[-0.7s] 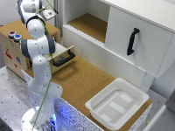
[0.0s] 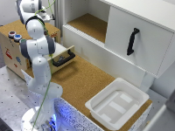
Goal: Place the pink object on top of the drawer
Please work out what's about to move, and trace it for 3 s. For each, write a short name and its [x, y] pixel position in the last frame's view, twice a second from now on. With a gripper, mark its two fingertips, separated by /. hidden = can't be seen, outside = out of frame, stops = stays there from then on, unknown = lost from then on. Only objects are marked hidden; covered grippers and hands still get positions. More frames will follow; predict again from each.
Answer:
gripper: [39, 26]/[35, 26] [37, 28]/[33, 28] [39, 31]/[35, 30] [41, 32]/[38, 31] [41, 30]/[34, 28] [37, 27]/[27, 27] [35, 27]/[25, 28]

